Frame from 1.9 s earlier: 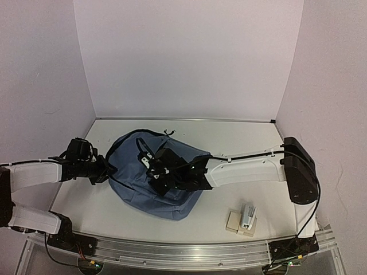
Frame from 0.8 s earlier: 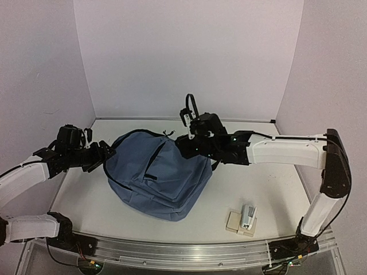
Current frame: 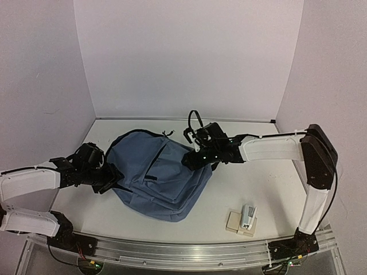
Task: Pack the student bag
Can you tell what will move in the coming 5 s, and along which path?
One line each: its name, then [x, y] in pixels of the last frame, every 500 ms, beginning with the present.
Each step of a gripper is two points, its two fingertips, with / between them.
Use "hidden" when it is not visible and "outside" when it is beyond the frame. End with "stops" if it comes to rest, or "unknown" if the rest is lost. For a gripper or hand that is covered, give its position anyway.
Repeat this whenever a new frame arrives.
blue backpack: [158, 175] [163, 178] [164, 179] [166, 180] [167, 181] [167, 181] [167, 181] [168, 181] [172, 180] stops
left gripper: [124, 176]/[115, 186] [121, 174]/[120, 176] [123, 175]/[122, 177] [125, 177]/[124, 178] [127, 178]/[126, 179] [124, 178]/[123, 179] [122, 177]/[121, 179] [123, 177]/[122, 179] [130, 178]/[128, 180] [140, 151]/[134, 158] [171, 165]/[160, 171]
right gripper: [182, 162]/[190, 170] [191, 169]/[196, 175] [175, 175]/[178, 180] [158, 181]/[161, 185] [147, 185]/[150, 188] [152, 175]/[154, 178] [166, 163]/[169, 166] [185, 151]/[187, 154] [190, 147]/[192, 151] [202, 147]/[207, 157] [204, 170]/[212, 178]

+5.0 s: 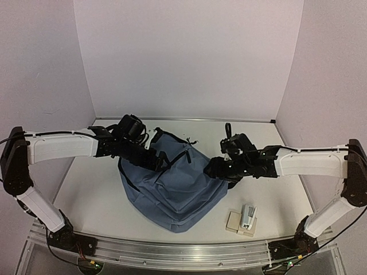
left gripper: [171, 165]/[160, 171] [162, 164]/[160, 166] [165, 164]/[163, 166] [165, 165]/[164, 167] [165, 165]/[164, 166] [168, 157]/[162, 163] [173, 157]/[169, 162] [183, 161]/[180, 164] [187, 159]/[185, 162] [171, 158]/[164, 165] [163, 159]/[157, 166]
right gripper: [204, 170]/[212, 178] [206, 173]/[209, 176] [203, 148]/[205, 151] [183, 140]/[185, 152] [175, 151]/[178, 162] [178, 156]/[181, 161] [180, 158]/[182, 161] [181, 158]/[183, 161] [185, 155]/[187, 158] [219, 160]/[222, 170] [239, 201]/[253, 206]

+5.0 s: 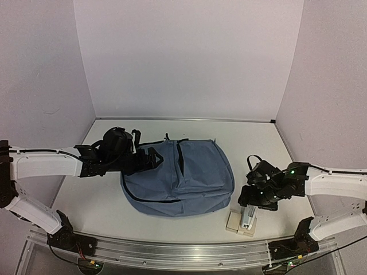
pale blue stapler: [248, 217] [248, 217] [244, 192] [228, 146] [198, 133] [192, 130] [191, 135] [165, 145] [148, 156] [149, 158] [173, 161]
left gripper: [163, 159]/[157, 166] [164, 160]/[157, 167] [168, 157]/[161, 163] [182, 151]/[178, 155] [195, 148]/[193, 152] [198, 144]/[196, 146] [198, 144]/[196, 146] [173, 149]/[172, 151] [156, 159]/[154, 161] [157, 161]/[155, 163] [181, 166]/[178, 168]
right gripper: [239, 201]/[253, 206] [240, 210]/[253, 214] [236, 183]/[245, 188] [223, 135]/[227, 139] [192, 121]/[196, 124] [186, 118]/[190, 121] [185, 124]/[188, 126] [183, 129]/[190, 138] [178, 149]/[182, 164] [178, 159]/[181, 168] [181, 163]/[183, 166]

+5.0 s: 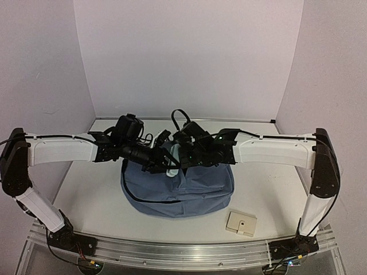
pale blue stapler: [173, 161] [178, 161] [183, 162] [184, 163] [186, 163] [188, 162] hidden hidden hidden hidden hidden
beige wallet: [241, 223] [241, 223] [241, 223] [241, 223] [241, 223] [241, 223] [241, 223] [241, 223] [241, 224] [240, 224] [228, 224]
left gripper: [181, 166]/[178, 168] [184, 163]/[181, 166] [187, 161]/[183, 165] [182, 162]/[174, 167] [183, 163]/[178, 167] [188, 160]/[185, 163] [183, 163]/[175, 167] [181, 167]/[168, 172] [144, 150]/[127, 159] [128, 158]/[111, 169] [128, 157]/[110, 168]
right gripper: [181, 163]/[183, 166] [183, 162]/[185, 165] [186, 160]/[187, 163] [186, 160]/[188, 163] [186, 160]/[188, 163] [186, 160]/[188, 163] [186, 160]/[188, 164] [191, 161]/[193, 169] [218, 191]/[226, 200] [228, 223]/[248, 224] [221, 219]/[237, 223]

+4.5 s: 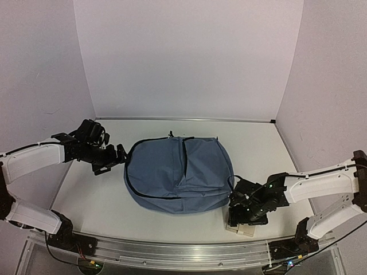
beige wallet: [241, 224] [228, 224] [216, 223] [206, 223] [206, 223] [201, 226] [200, 225] [195, 195] [181, 147] [174, 146] [163, 150]
left gripper: [128, 158]/[111, 169] [128, 157]/[110, 168] [127, 156]/[109, 167] [127, 156]/[108, 167] [127, 156]/[108, 167] [127, 157]/[109, 168] [128, 153]/[111, 164] [141, 148]/[129, 156] [166, 145]/[162, 148] [171, 142]/[170, 144] [161, 147]/[159, 149]
right gripper: [228, 223]/[249, 225] [222, 219]/[237, 223] [216, 216]/[226, 221] [210, 213]/[216, 220] [208, 214]/[214, 220] [206, 222]/[210, 227] [207, 223]/[211, 227] [204, 196]/[207, 199] [189, 153]/[192, 156] [182, 152]/[185, 154] [182, 154]/[185, 163]

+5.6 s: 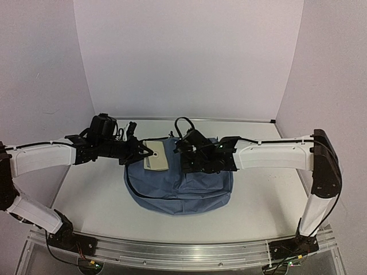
beige wallet: [155, 156] [171, 154] [175, 155] [170, 159] [177, 157] [182, 159] hidden hidden hidden hidden hidden
left gripper: [154, 152]/[152, 154] [169, 151]/[167, 153] [173, 151]/[171, 154] [168, 155]/[166, 158] [175, 153]/[173, 155] [180, 155]/[178, 157] [189, 152]/[185, 157] [189, 150]/[181, 159] [174, 146]/[161, 155] [180, 136]/[170, 144] [183, 139]/[177, 144]
right gripper: [182, 165]/[184, 172] [186, 162]/[188, 165] [188, 158]/[189, 164] [181, 164]/[184, 170] [184, 164]/[185, 167] [186, 163]/[187, 166] [187, 159]/[189, 165] [188, 151]/[191, 161] [187, 133]/[194, 144] [185, 140]/[191, 148] [184, 138]/[188, 146]

